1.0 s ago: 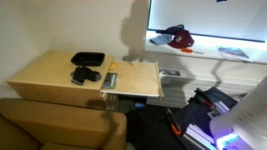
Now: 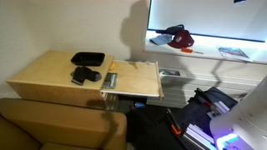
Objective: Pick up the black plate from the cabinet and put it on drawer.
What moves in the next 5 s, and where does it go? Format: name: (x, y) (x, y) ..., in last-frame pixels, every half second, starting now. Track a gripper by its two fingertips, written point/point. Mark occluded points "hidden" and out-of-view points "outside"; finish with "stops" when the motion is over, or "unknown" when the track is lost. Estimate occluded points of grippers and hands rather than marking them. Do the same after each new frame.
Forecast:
gripper: (237, 1)/outside outside outside outside (165, 2)/outside (150, 9)/(128, 8) (150, 18)/(130, 18) (125, 43)/(108, 44) (115, 46)/(99, 47) (109, 59)/(96, 56) (106, 58)/(95, 54)

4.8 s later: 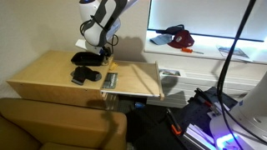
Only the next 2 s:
black rectangular plate: (88, 59) (88, 59) (91, 59) (93, 58) (96, 58)
gripper: (107, 59)/(95, 55) (106, 63)/(95, 59) (109, 70)/(99, 65) (109, 69)/(103, 66) (106, 65)/(105, 65)

